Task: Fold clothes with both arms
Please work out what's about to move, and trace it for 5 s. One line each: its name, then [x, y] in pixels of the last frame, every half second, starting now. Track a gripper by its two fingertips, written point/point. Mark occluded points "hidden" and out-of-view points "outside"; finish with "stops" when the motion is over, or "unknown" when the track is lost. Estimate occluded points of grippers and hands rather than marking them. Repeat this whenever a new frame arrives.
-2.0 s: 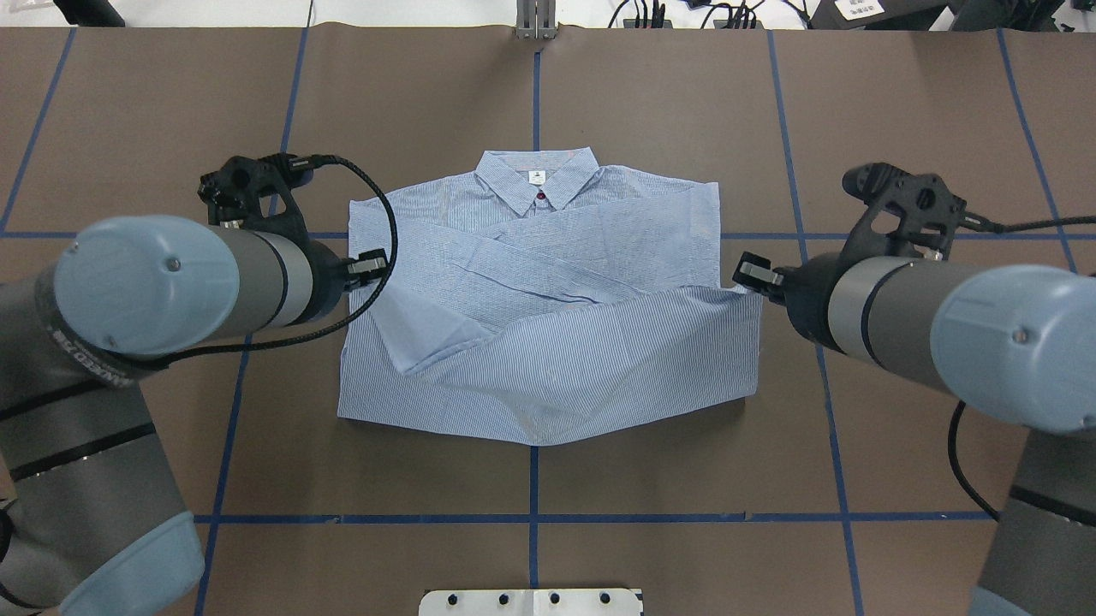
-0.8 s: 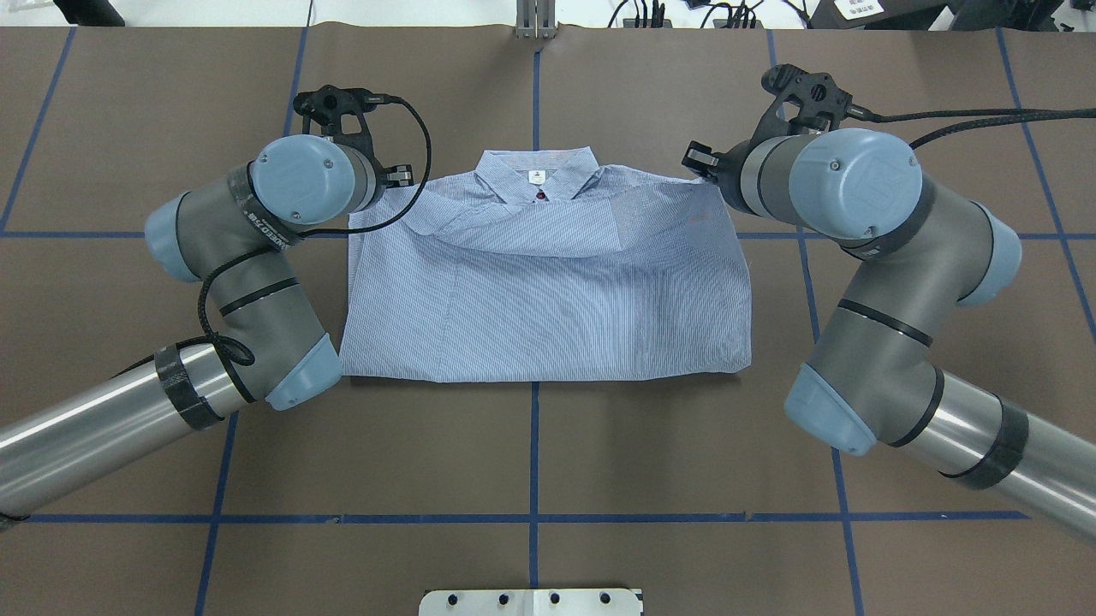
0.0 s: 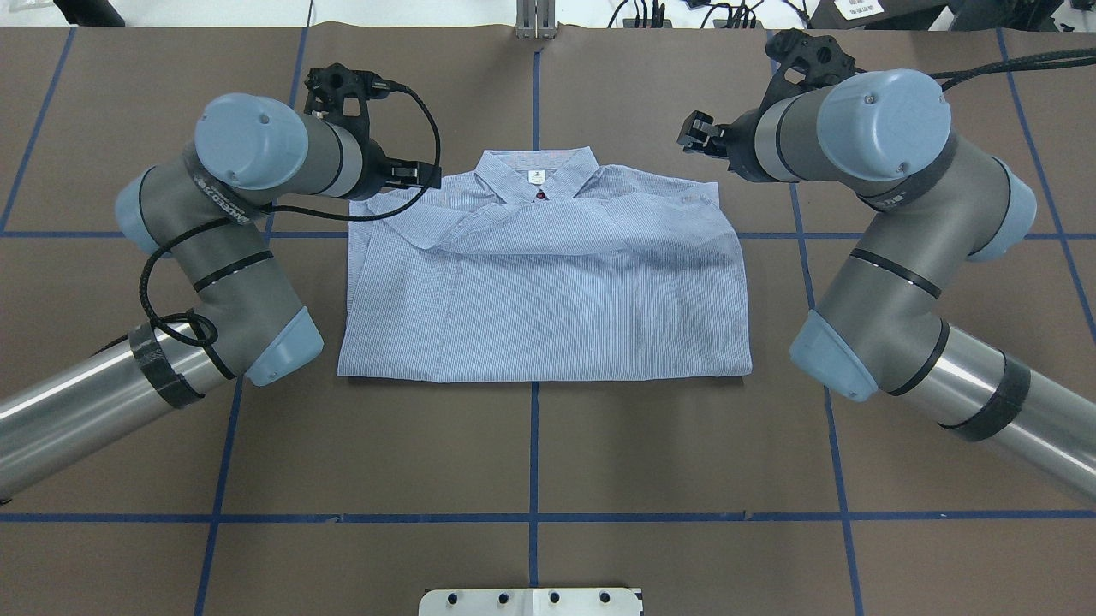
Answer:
robot's left gripper: [379, 180]/[437, 185] [425, 231]/[478, 241] [437, 229]/[483, 237] [470, 227]/[479, 229] [490, 203]/[490, 203] [489, 158]/[491, 159] [482, 146]/[514, 149] [401, 183]/[461, 191] [325, 271]/[384, 281] [340, 339]/[391, 344] [345, 350]/[382, 353]

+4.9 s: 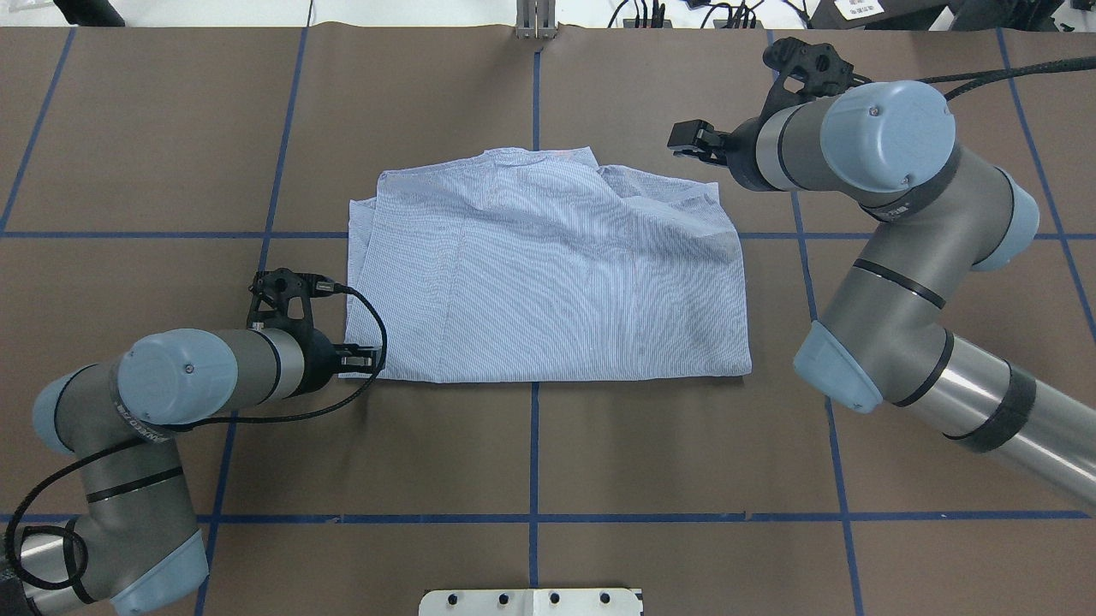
light blue striped shirt: [545, 272] [545, 272] [543, 272] [529, 269] [486, 251] [472, 233] stops
robot's left gripper: [346, 349]/[383, 353] [344, 352]/[378, 355] [366, 350]/[370, 350] [328, 310]/[329, 310] [295, 171]/[295, 171] [355, 81]/[356, 81] [336, 83]/[375, 90] [309, 105]/[369, 115] [313, 116]/[372, 125] stops
robot's right gripper: [678, 150]/[740, 174] [678, 150]/[740, 174] [678, 152]/[739, 176] [674, 157]/[736, 180] [670, 162]/[732, 184] [661, 168]/[723, 190] [619, 207]/[678, 233] [590, 276]/[644, 305] [593, 301]/[627, 322] [598, 310]/[628, 328] [600, 313]/[619, 325]

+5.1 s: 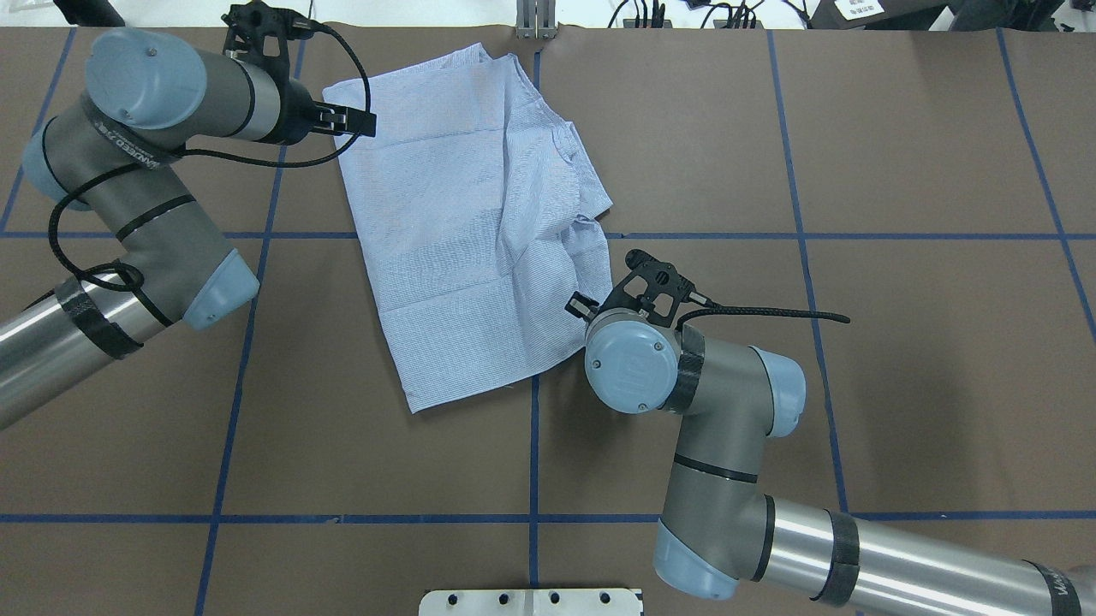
light blue striped shirt: [474, 226] [485, 235] [509, 276] stops
robot's left gripper: [314, 120]/[374, 128] [318, 123]/[377, 132] [327, 130]/[386, 138] [347, 197]/[406, 202] [339, 343]/[396, 328] [383, 419]/[411, 402] [407, 478]/[437, 461] [423, 490]/[452, 473] [425, 485]/[454, 469] [435, 478]/[455, 467] [437, 474]/[453, 466]
robot's right gripper: [601, 314]/[616, 324] [624, 316]/[624, 317] [634, 382]/[634, 382] [628, 398]/[628, 398] [628, 383]/[628, 383] [630, 368]/[630, 368] stops

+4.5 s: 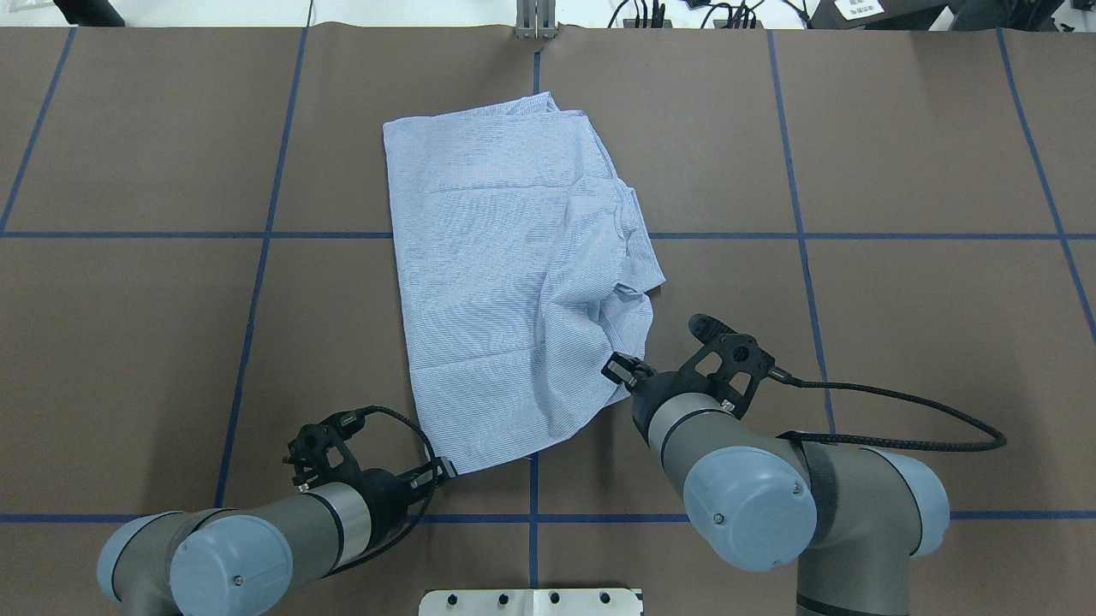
light blue striped shirt: [512, 281] [512, 281] [513, 285] [526, 327] [531, 340] [524, 324] [513, 295] [506, 278] [498, 272] stops
robot's left gripper: [435, 478]/[455, 467] [438, 474]/[452, 466] [458, 465]/[458, 465] [448, 476]/[448, 476] [430, 362]/[431, 362] [416, 230]/[417, 230] [414, 194]/[415, 194] [408, 181]/[408, 181] [389, 174]/[407, 173] [319, 170]/[381, 177] [107, 149]/[176, 180]
robot's right gripper: [634, 367]/[634, 367] [633, 367]/[633, 367] [637, 368]/[637, 368] [665, 407]/[665, 407] [655, 361]/[655, 362] [629, 267]/[630, 267] [596, 211]/[596, 212] [589, 196]/[590, 196] [577, 184]/[613, 201] [600, 152]/[663, 172] [817, 132]/[894, 132]

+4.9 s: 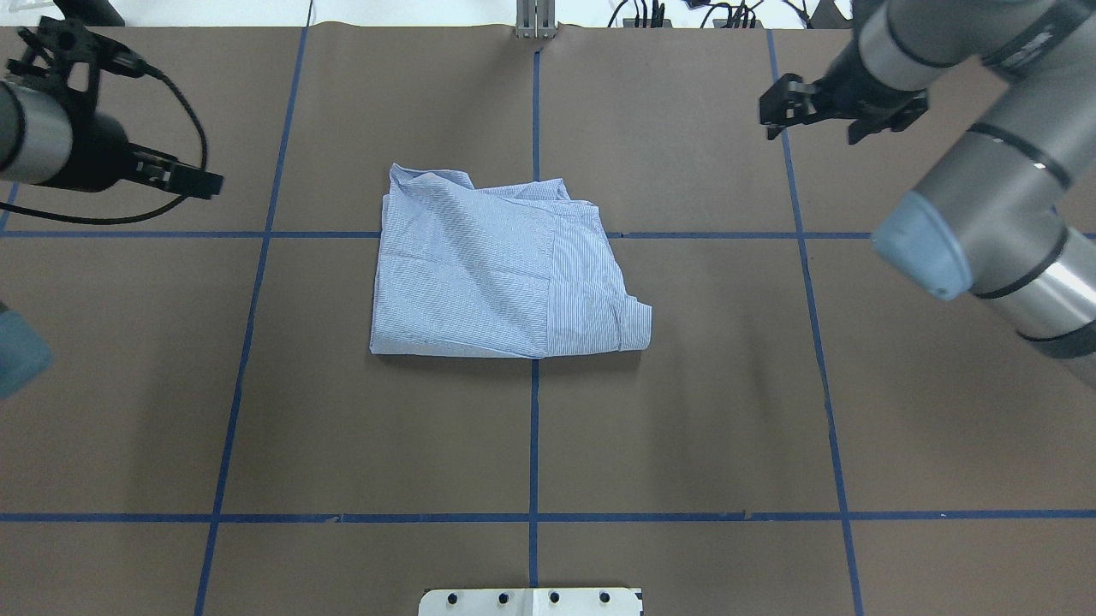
robot's left gripper: [151, 157]/[219, 183] outside outside outside outside outside outside stops
robot's right gripper: [771, 134]/[845, 138] [1076, 151]/outside outside outside outside outside stops

